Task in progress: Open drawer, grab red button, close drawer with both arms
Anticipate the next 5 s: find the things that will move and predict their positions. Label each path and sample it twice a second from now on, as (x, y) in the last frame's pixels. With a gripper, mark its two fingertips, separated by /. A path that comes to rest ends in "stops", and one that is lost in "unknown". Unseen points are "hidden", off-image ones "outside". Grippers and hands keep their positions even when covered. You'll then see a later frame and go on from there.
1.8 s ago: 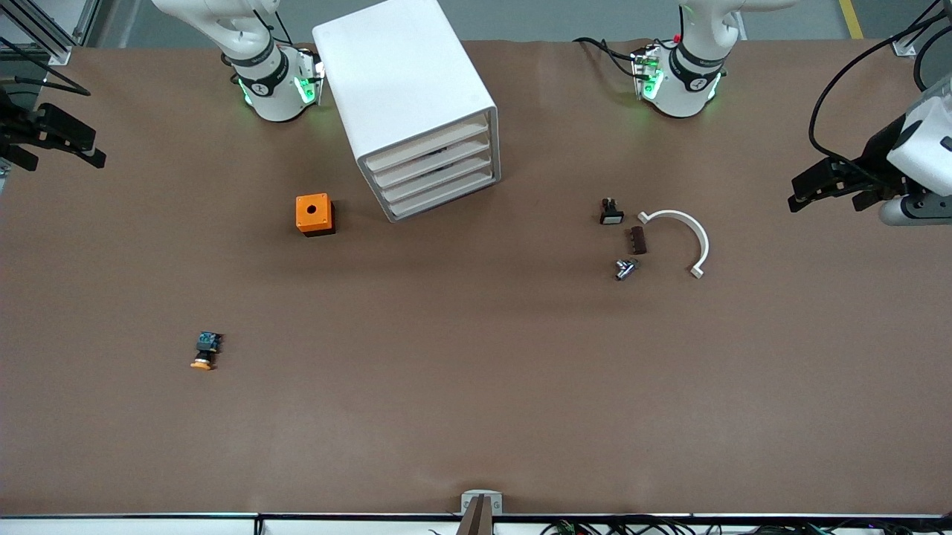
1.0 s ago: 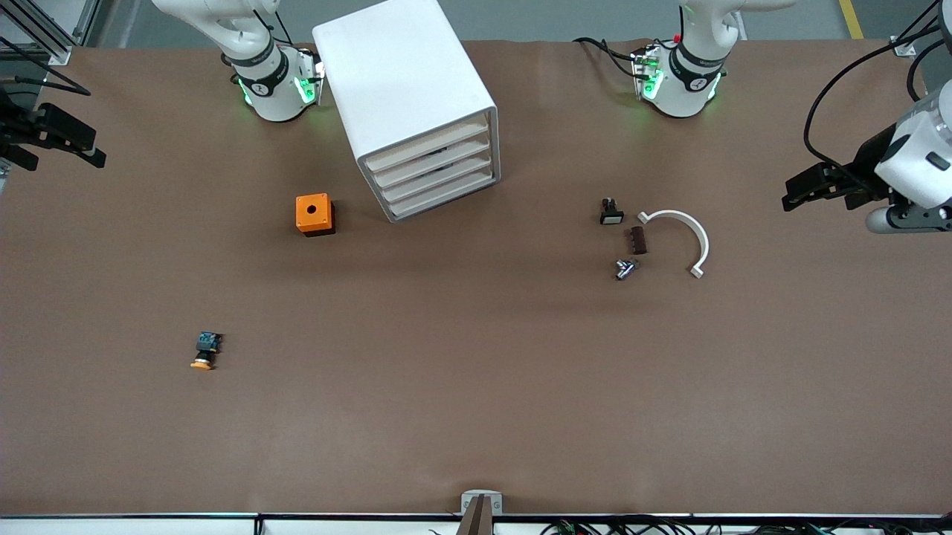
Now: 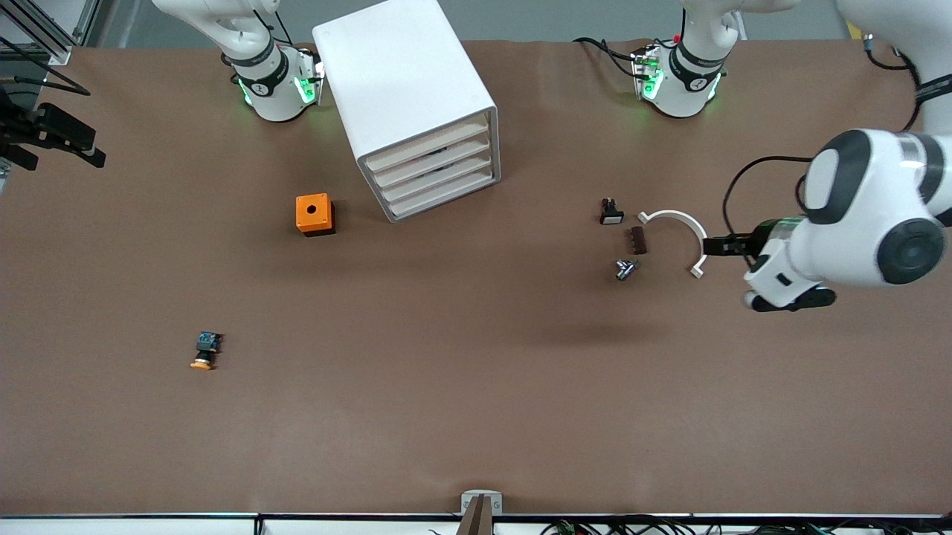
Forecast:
white drawer: (412, 120) (412, 120) (412, 120) (412, 120) (412, 120) (412, 120) (412, 120) (413, 123) (416, 128) (419, 136) (432, 162)
red push button: hidden hidden hidden hidden hidden hidden hidden hidden hidden (432, 159) (447, 185)
robot's left gripper: (707, 243)/(755, 238) (610, 251)/(653, 236) (539, 243)/(565, 208) (506, 239)/(513, 201) (482, 211)/(483, 180) (476, 188)/(476, 172) (471, 166)/(471, 152) (466, 149)/(465, 141) (464, 146)/(464, 142) (469, 157)/(468, 154) (483, 184)/(482, 180)
robot's right gripper: (39, 164)/(101, 162) (38, 163)/(100, 161) (38, 163)/(100, 161) (35, 164)/(99, 160) (35, 165)/(99, 160) (35, 165)/(99, 160) (36, 165)/(100, 160) (28, 165)/(94, 161) (33, 194)/(94, 193) (71, 233)/(125, 233) (101, 225)/(153, 234)

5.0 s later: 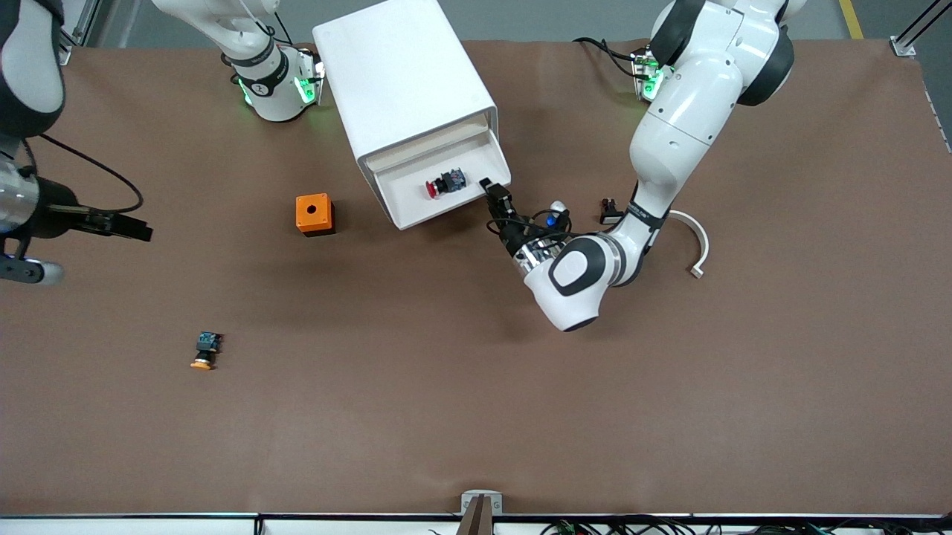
red push button: (446, 184) (455, 198) (455, 198) (455, 198) (455, 198) (455, 198) (455, 198) (455, 199) (436, 203) (342, 250) (263, 298)
robot's left gripper: (482, 182)/(481, 178) (491, 198)/(490, 194) (493, 215)/(497, 194) (493, 240)/(513, 206) (504, 270)/(531, 237) (511, 306)/(540, 277) (508, 328)/(540, 302) (500, 335)/(536, 314) (492, 321)/(530, 303) (495, 309)/(534, 292) (483, 294)/(521, 277)
robot's right gripper: (94, 226)/(147, 234) (190, 209)/(236, 232) (327, 193)/(365, 223) (391, 189)/(420, 220) (425, 184)/(451, 216) (444, 181)/(467, 211) (452, 183)/(469, 202) (449, 189)/(464, 206) (439, 192)/(452, 208) (340, 233)/(362, 243) (234, 291)/(257, 294)

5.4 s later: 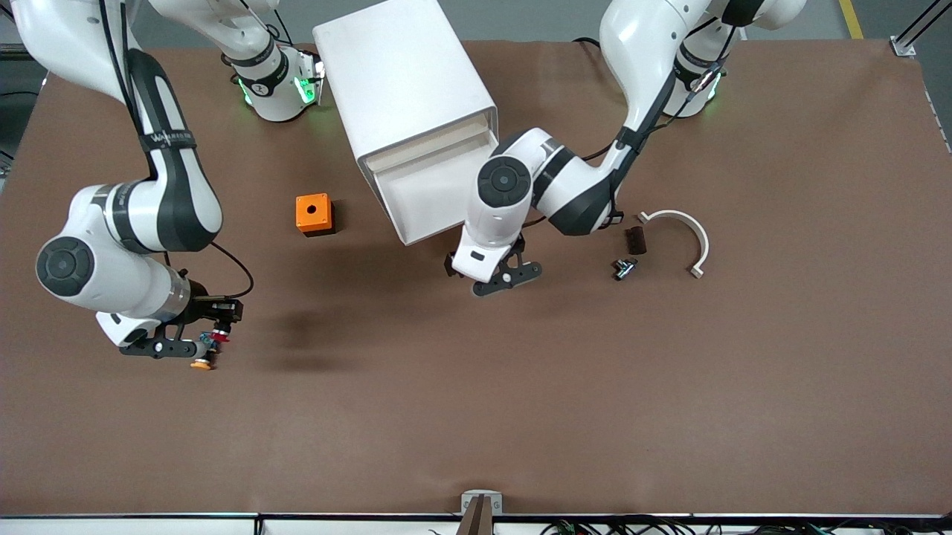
white drawer: (439, 175) (438, 173) (432, 163) (424, 146) (416, 129) (412, 121) stops
red push button: (220, 328) (225, 342) (232, 348) (239, 348) (244, 349) stops
robot's left gripper: (460, 272)/(500, 258) (446, 247)/(485, 236) (433, 230)/(472, 221) (421, 213)/(460, 203) (413, 195)/(451, 186) (409, 186)/(446, 175) (408, 184)/(445, 173) (408, 188)/(445, 176) (436, 234)/(472, 216) (504, 294)/(538, 270) (560, 301)/(592, 272)
robot's right gripper: (215, 315)/(237, 316) (214, 333)/(234, 333) (227, 342)/(247, 342) (231, 341)/(250, 341) (236, 342)/(255, 342) (231, 344)/(261, 344) (213, 339)/(253, 339) (186, 314)/(230, 314) (154, 275)/(203, 277) (104, 222)/(160, 226) (71, 219)/(131, 222)

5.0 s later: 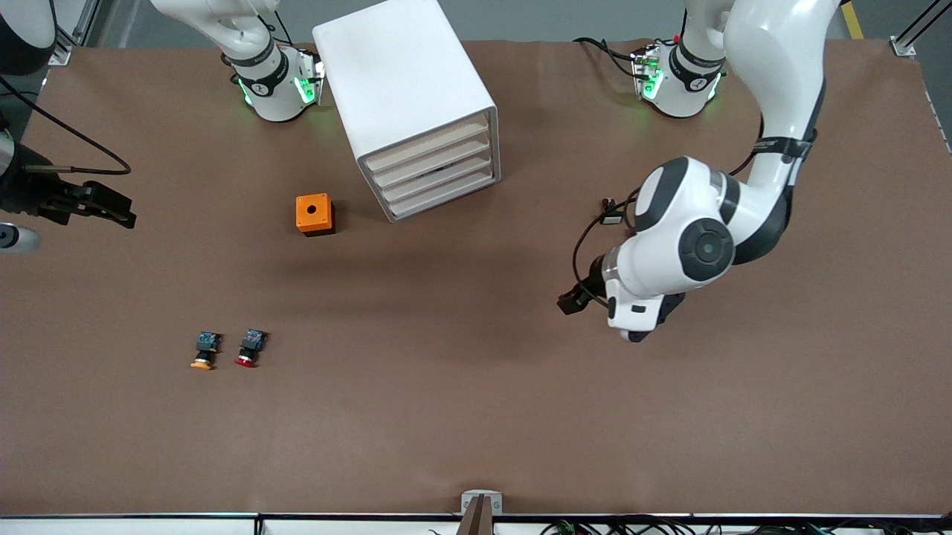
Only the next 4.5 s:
robot's left gripper: (564, 299)/(597, 270) (658, 279)/(698, 257) (722, 265)/(768, 250) (764, 247)/(813, 239) (787, 222)/(836, 215) (782, 211)/(833, 207) (804, 210)/(860, 206) (817, 230)/(875, 227) (815, 242)/(873, 239) (817, 240)/(875, 237)
robot's right gripper: (69, 219)/(130, 222) (69, 208)/(130, 212) (45, 176)/(110, 179) (34, 157)/(101, 157) (32, 162)/(98, 159) (40, 165)/(104, 162) stops

